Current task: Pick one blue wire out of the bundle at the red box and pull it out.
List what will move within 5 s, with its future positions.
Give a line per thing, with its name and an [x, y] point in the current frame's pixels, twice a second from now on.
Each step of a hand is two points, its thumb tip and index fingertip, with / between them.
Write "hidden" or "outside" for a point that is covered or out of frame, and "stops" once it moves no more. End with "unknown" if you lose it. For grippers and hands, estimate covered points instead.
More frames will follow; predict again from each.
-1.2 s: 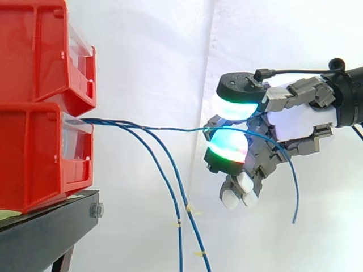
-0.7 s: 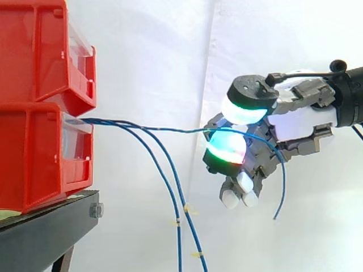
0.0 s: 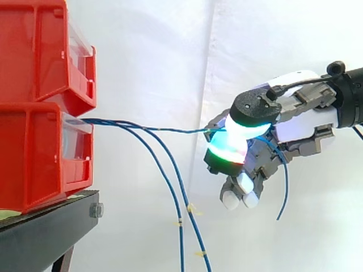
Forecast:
blue wire: [212, 130] [214, 130] [215, 130] [213, 131] [212, 129] [219, 148] [226, 177] [209, 237] [198, 244] [185, 263] [188, 268]
five-fingered robot hand: [244, 133]/[229, 137] [241, 129]/[229, 136] [238, 126]/[229, 136] [238, 128]/[230, 136] [238, 123]/[231, 133] [249, 145]/[244, 154] [263, 176]/[260, 186] outside outside [333, 262]/[325, 267] [324, 247]/[316, 259]

